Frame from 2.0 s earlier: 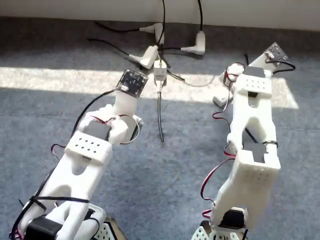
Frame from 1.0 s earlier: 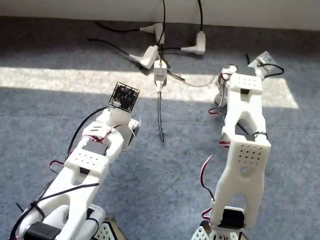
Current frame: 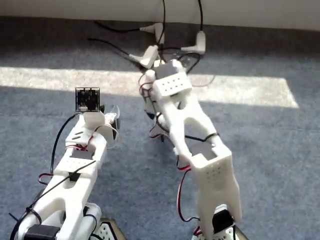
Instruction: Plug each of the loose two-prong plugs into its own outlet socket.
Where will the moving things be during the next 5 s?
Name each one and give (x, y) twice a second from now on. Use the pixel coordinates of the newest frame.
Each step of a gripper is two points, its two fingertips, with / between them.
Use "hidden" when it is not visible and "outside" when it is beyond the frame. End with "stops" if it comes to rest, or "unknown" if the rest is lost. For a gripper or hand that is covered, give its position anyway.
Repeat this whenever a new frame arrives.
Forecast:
white outlet socket with black cord: (162, 119) (137, 119) stops
white two-prong plug with black cord: hidden hidden hidden hidden hidden hidden hidden hidden hidden (199, 160) (168, 144)
left gripper: (102, 106)/(116, 110) (89, 106)/(102, 107) (89, 106)/(102, 107) (89, 106)/(102, 107) (89, 106)/(102, 107) (89, 106)/(102, 107) (89, 106)/(102, 107) (89, 106)/(102, 107) (90, 106)/(103, 106) (91, 103)/(104, 103) (85, 103)/(98, 102)
right gripper: (152, 117)/(166, 121) (131, 113)/(143, 122) (134, 108)/(150, 117) (150, 89)/(169, 94) outside outside outside outside (246, 151)/(257, 158) (191, 154)/(202, 161) (165, 137)/(174, 145)

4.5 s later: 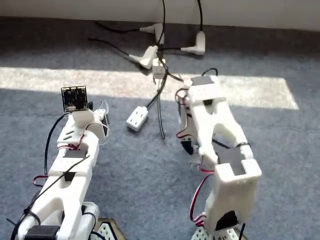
white two-prong plug with black cord: (199, 160) (168, 144) (138, 128) (114, 115) stops
left gripper: (91, 103)/(104, 103) (85, 103)/(98, 102) (80, 103)/(92, 102) (78, 103)/(90, 102) (92, 98)/(105, 101) (104, 94)/(115, 103) (104, 109)/(112, 120) (106, 111)/(111, 125) (109, 113)/(114, 128) (112, 109)/(119, 120) (110, 113)/(115, 120)
right gripper: (191, 154)/(202, 161) (165, 137)/(174, 145) (139, 120)/(147, 129) (120, 101)/(128, 109) (138, 72)/(152, 75) (188, 41)/(204, 40) (202, 34)/(219, 32) stops

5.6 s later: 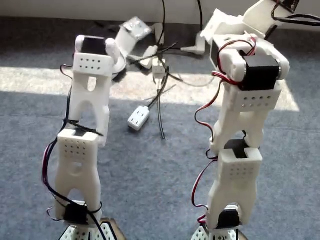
white two-prong plug with black cord: (115, 71) (97, 40) (131, 32) (136, 28) (124, 33) (170, 61) (206, 83) (175, 99) (198, 116) (183, 109) (171, 90)
left gripper: (113, 70)/(118, 76) (94, 41)/(102, 38) (128, 29)/(136, 24) (132, 20)/(137, 16) (121, 22)/(127, 23) (170, 51)/(176, 53) (207, 74)/(214, 77) (177, 88)/(184, 94) (198, 105)/(206, 110) (184, 100)/(192, 105) (171, 82)/(179, 85)
right gripper: (218, 31)/(235, 29) (228, 30)/(246, 28) (227, 29)/(244, 26) (219, 31)/(236, 24) (200, 62)/(220, 58) (185, 120)/(201, 103) (174, 167)/(187, 140) (173, 164)/(186, 139) (171, 156)/(186, 134) (157, 149)/(173, 130) (163, 140)/(179, 122)

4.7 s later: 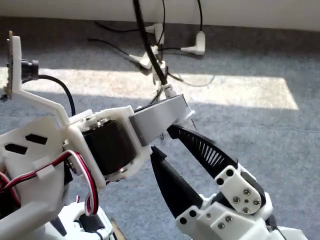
white two-prong plug with black cord: (178, 107) (166, 79) (155, 52) (160, 54) (123, 67) (118, 85) (125, 101) (129, 113) (119, 113) (142, 121) (167, 130)
left gripper: (178, 98)/(186, 103) (166, 70)/(174, 74) (155, 42)/(162, 44) (164, 46)/(170, 47) (123, 61)/(130, 64) (118, 80)/(124, 83) (126, 97)/(132, 100) (130, 109)/(136, 114) (122, 107)/(127, 112) (146, 115)/(153, 120) (172, 125)/(179, 129)
right gripper: (152, 146)/(168, 128) (170, 136)/(187, 118) (188, 126)/(206, 107) (215, 88)/(237, 75) (231, 49)/(254, 48) (243, 84)/(264, 84) (231, 118)/(249, 121) (222, 145)/(238, 150) (222, 145)/(238, 149) (208, 143)/(226, 144) (195, 139)/(212, 138)

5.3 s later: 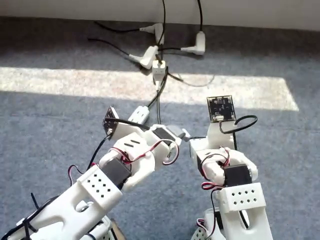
white two-prong plug with black cord: (173, 134) (174, 134) (176, 134) (171, 127) (155, 115) (139, 112) (126, 109) (126, 110) (128, 109) (128, 111) (127, 113)
left gripper: (177, 128)/(183, 133) (179, 129)/(186, 134) (181, 129)/(188, 134) (176, 122)/(183, 126) (160, 110)/(165, 115) (142, 108)/(143, 114) (127, 106)/(125, 113) (127, 107)/(125, 114) (129, 106)/(126, 113) (129, 108)/(126, 115) (128, 110)/(124, 117)
right gripper: (192, 139)/(209, 137) (193, 139)/(209, 138) (193, 137)/(208, 137) (198, 137)/(213, 137) (206, 142)/(222, 142) (206, 139)/(221, 141) stops

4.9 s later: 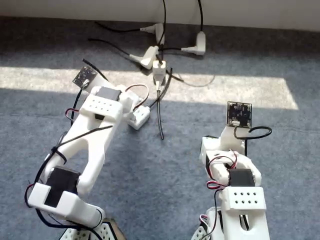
white outlet socket with black cord: (141, 116) (145, 127) (147, 136) (146, 140) (147, 139) (149, 139) (149, 139) (149, 138) (151, 138) (154, 138) (154, 139)
white two-prong plug with black cord: (126, 110) (129, 125) (130, 134) (130, 142) (131, 143) (133, 143) (134, 142) (134, 140) (136, 140) stops
left gripper: (127, 107)/(124, 114) (130, 120)/(126, 127) (130, 130)/(126, 136) (130, 136)/(126, 143) (130, 137)/(127, 145) (133, 138)/(129, 145) (134, 137)/(130, 145) (135, 137)/(132, 144) (136, 137)/(133, 144) stops
right gripper: (206, 137)/(221, 140) (206, 138)/(221, 140) (199, 143)/(214, 143) (171, 155)/(183, 151) (157, 156)/(168, 153) (154, 155)/(164, 150) (150, 154)/(161, 148) (147, 154)/(157, 147) (152, 151)/(162, 145) (161, 148)/(171, 143) (158, 149)/(168, 143)

